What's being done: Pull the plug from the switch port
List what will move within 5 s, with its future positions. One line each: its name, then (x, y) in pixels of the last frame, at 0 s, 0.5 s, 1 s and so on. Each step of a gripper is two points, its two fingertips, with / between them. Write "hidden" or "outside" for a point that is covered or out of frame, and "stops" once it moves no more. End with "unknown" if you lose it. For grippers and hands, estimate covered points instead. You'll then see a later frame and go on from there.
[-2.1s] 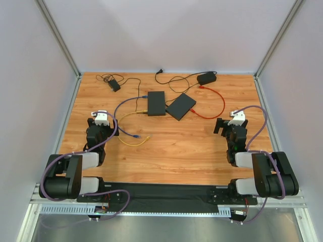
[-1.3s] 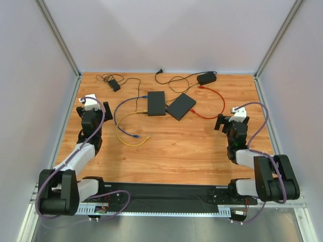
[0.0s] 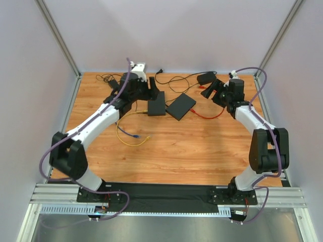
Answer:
robot's left gripper: (147, 90)/(159, 91) (169, 100)/(177, 103) (181, 102)/(185, 104) (185, 106)/(189, 108) (183, 109)/(187, 111) (182, 109)/(186, 111) (183, 109)/(186, 111) (183, 110)/(186, 111) (183, 109)/(187, 112) (179, 107)/(187, 112) (181, 107)/(187, 111)
robot's right gripper: (202, 93)/(213, 99) (196, 102)/(203, 106) (198, 107)/(202, 110) (197, 107)/(200, 110) (194, 105)/(197, 107) (193, 109)/(195, 110) (191, 109)/(193, 111) stops

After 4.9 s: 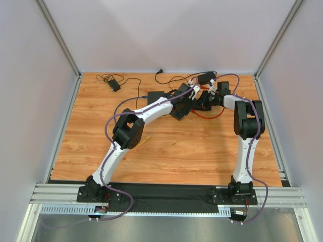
red ethernet cable: (212, 103) (212, 103) (212, 103) (212, 103) (212, 105) (212, 107) (212, 108) (212, 110) (214, 113) (217, 117) (227, 123)
robot's left gripper: (181, 107)/(188, 112) (181, 107)/(187, 111) (182, 107)/(188, 111) (181, 107)/(188, 111) (182, 106)/(188, 110) (182, 106)/(188, 111) (182, 106)/(189, 111) (183, 107)/(188, 111) (184, 107)/(188, 110) (177, 109)/(184, 113) (166, 95)/(174, 98)
robot's right gripper: (191, 107)/(192, 108) (190, 107)/(192, 109) (190, 108)/(191, 109) (190, 108)/(191, 109) (190, 108)/(191, 109) (190, 112)/(191, 112) (190, 112)/(191, 112) (190, 113)/(191, 113) (190, 118)/(190, 118) (194, 116)/(194, 117) (207, 113)/(207, 113)

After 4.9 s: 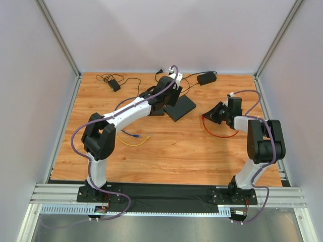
black network switch: (180, 108) (180, 108) (180, 108) (180, 108) (180, 108) (180, 108) (181, 107) (188, 106) stops
red ethernet cable: (226, 122) (237, 130) (240, 135) stops
robot's left gripper: (167, 95)/(175, 99) (166, 98)/(174, 102) (167, 101)/(175, 104) (170, 101)/(177, 104) (168, 100)/(172, 102) (166, 104)/(171, 106) (169, 107)/(174, 108) (181, 114)/(185, 115) (177, 115)/(183, 118) (173, 109)/(178, 111) (176, 112)/(180, 115)
robot's right gripper: (203, 115)/(204, 115) (227, 110)/(227, 111) (234, 117)/(234, 117) (234, 112)/(236, 117) (216, 101)/(222, 107) (188, 104)/(194, 108) (186, 104)/(191, 109) (189, 100)/(195, 104) (191, 101)/(197, 105) (192, 105)/(198, 108) (191, 106)/(197, 109)

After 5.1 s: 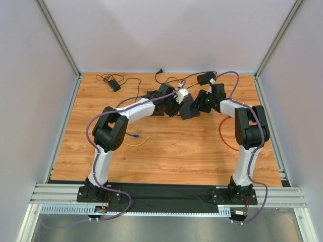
robot's left gripper: (175, 110)/(177, 114) (175, 113)/(178, 118) (178, 115)/(179, 119) (178, 117)/(178, 117) stops
robot's right gripper: (191, 106)/(197, 109) (192, 106)/(198, 108) (192, 104)/(198, 107) (191, 107)/(196, 109) (188, 110)/(188, 110) (190, 118)/(190, 118) (179, 116)/(179, 116) stops

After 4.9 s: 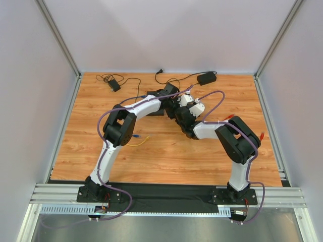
black power cord with adapter: (187, 84) (187, 84) (187, 84) (187, 84) (187, 84) (187, 83) (187, 83) (187, 83) (188, 83) (190, 83) (198, 83)
robot's left gripper: (178, 118)/(178, 118) (177, 118)/(177, 118) (179, 119)/(179, 119) (178, 119)/(178, 119) (177, 119)/(177, 119) (176, 107)/(176, 107) (178, 100)/(178, 100) (181, 101)/(181, 101) (184, 104)/(184, 104) (172, 101)/(181, 110) (154, 96)/(167, 104)
robot's right gripper: (181, 117)/(181, 117) (181, 118)/(181, 118) (184, 119)/(184, 119) (191, 120)/(191, 120) (187, 114)/(194, 117) (193, 108)/(200, 112) (187, 98)/(193, 104) (180, 91)/(183, 98) (176, 91)/(176, 93) (187, 89)/(187, 89) (230, 83)/(230, 83)

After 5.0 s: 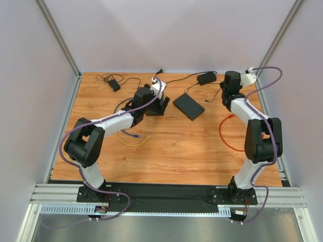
black network switch: (189, 106) (189, 106) (189, 106) (189, 106) (189, 106) (189, 106) (190, 106) (184, 107) (180, 109) stops
black power cord with adapter: (198, 83) (202, 85) (205, 87) (202, 87) (202, 87) (202, 87) (202, 87) (200, 87) (198, 86) stops
robot's left gripper: (154, 96)/(167, 105) (155, 95)/(168, 103) (159, 96)/(171, 104) (161, 98)/(172, 104) (168, 106)/(169, 107) (174, 110)/(174, 110) (178, 108)/(179, 109) (174, 105)/(176, 106) (164, 105)/(171, 106) (162, 106)/(172, 107) (167, 120)/(177, 121)
robot's right gripper: (228, 82)/(228, 82) (246, 98)/(246, 99) (246, 103)/(251, 108) (233, 92)/(245, 101) (200, 95)/(203, 96) (199, 98)/(201, 98) (198, 102)/(199, 103) (193, 106)/(194, 106) (188, 107)/(193, 108) (179, 99)/(186, 100) (178, 94)/(188, 94)

